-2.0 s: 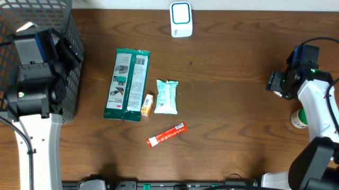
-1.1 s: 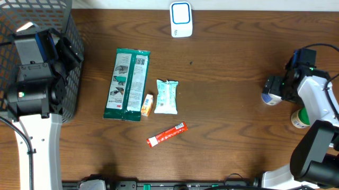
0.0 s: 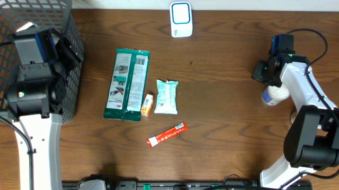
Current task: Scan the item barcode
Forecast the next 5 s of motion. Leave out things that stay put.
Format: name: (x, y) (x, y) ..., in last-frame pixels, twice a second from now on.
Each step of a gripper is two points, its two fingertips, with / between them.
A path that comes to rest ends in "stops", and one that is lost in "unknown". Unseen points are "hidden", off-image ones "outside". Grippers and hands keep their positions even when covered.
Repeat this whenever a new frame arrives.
blue tub with white lid: (276, 92) (289, 100) (297, 101) stops
robot's right gripper: (261, 78)/(261, 78) (281, 92)/(281, 92) (290, 92)/(290, 92) (249, 67)/(266, 75) (207, 76)/(228, 77) (169, 88)/(191, 82) (154, 90)/(179, 83) (154, 86)/(178, 82) (171, 77)/(194, 79) (169, 78)/(192, 80) (167, 79)/(190, 81)

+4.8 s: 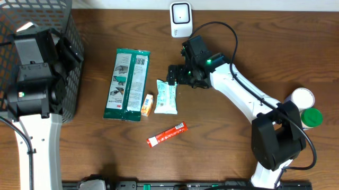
robot's left gripper: (43, 63)/(67, 47) (43, 63)/(67, 47) (43, 63)/(67, 47) (43, 63)/(67, 47) (43, 63)/(67, 47) (43, 60)/(67, 43) (90, 73)/(91, 73) (128, 87)/(129, 86) (136, 81)/(136, 80) stops
robot's right gripper: (168, 79)/(190, 80) (167, 79)/(190, 81) (167, 79)/(190, 81) (168, 79)/(190, 81) (173, 77)/(195, 78) (179, 77)/(201, 79) (181, 77)/(202, 79) (175, 79)/(195, 81) (167, 85)/(184, 87) (166, 90)/(180, 90) (168, 88)/(183, 88)

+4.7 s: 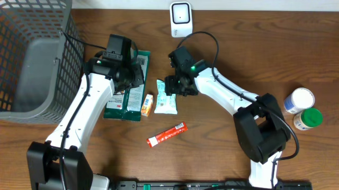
small mint green packet: (166, 97) (170, 96) (174, 95) (179, 94) (187, 93) stops
robot's left gripper: (135, 81)/(136, 80) (135, 81)/(136, 80) (135, 81)/(137, 80) (135, 80)/(137, 79) (152, 79)/(154, 79) (169, 84)/(171, 84) (176, 92)/(178, 92) (176, 97)/(178, 97) stops
robot's right gripper: (166, 90)/(181, 90) (167, 88)/(182, 88) (172, 93)/(185, 93) (186, 92)/(199, 93) (199, 87)/(215, 89) (197, 86)/(213, 87) (207, 82)/(222, 85) (204, 83)/(218, 86) (198, 83)/(210, 86) (187, 90)/(198, 92) (182, 93)/(189, 95)

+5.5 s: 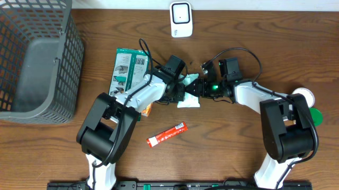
small mint green packet: (189, 91) (187, 91) (186, 91) (188, 96) (188, 99) (186, 98) (185, 98) (187, 97) stops
robot's left gripper: (176, 98)/(177, 98) (176, 98)/(177, 98) (175, 98)/(176, 98) (173, 90)/(173, 90) (179, 97)/(180, 97) (178, 97)/(179, 97) (178, 97)/(179, 97) (175, 87)/(177, 87) (181, 99)/(183, 99) (180, 106)/(181, 106) (186, 104)/(187, 104)
robot's right gripper: (185, 89)/(193, 91) (184, 88)/(191, 89) (187, 89)/(187, 89) (190, 96)/(190, 96) (186, 96)/(192, 99) (182, 88)/(194, 92) (184, 93)/(189, 94) (188, 91)/(188, 91) (191, 91)/(191, 91) stops

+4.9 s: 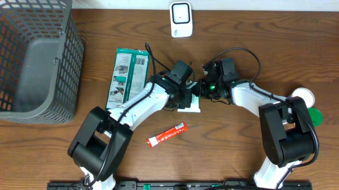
small mint green packet: (189, 97) (189, 97) (189, 97) (189, 97) (189, 97) (190, 98) (189, 97) (188, 93) (197, 80) (216, 48) (227, 30)
robot's left gripper: (184, 103)/(185, 103) (192, 106)/(193, 106) (192, 106)/(192, 107) (190, 110)/(191, 110) (184, 107)/(185, 107) (182, 104)/(182, 104) (171, 98)/(172, 98) (167, 84)/(168, 84) (102, 69)/(105, 68) (85, 77)/(102, 65) (90, 81)/(108, 68)
robot's right gripper: (192, 90)/(192, 90) (192, 90)/(192, 90) (192, 91)/(192, 91) (192, 91)/(192, 91) (191, 91)/(194, 92) (192, 92)/(193, 92) (192, 92)/(193, 93) (190, 91)/(190, 91) (193, 78)/(193, 78) (225, 33)/(225, 33) (230, 24)/(230, 24)

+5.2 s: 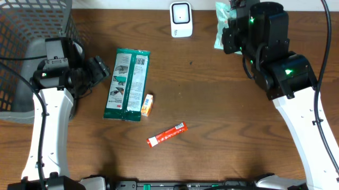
small mint green packet: (229, 28) (220, 11) hidden (173, 17) (173, 15) (179, 6) (178, 9) (177, 8) (177, 5) hidden (251, 51)
robot's right gripper: (231, 20)/(231, 20) (220, 7)/(220, 7) outside (169, 15)/(169, 15) (161, 4)/(161, 4) (174, 2)/(174, 2) (172, 6)/(172, 6) (176, 6)/(176, 6) (181, 3)/(181, 3) (224, 14)/(224, 14) (263, 53)/(263, 53)

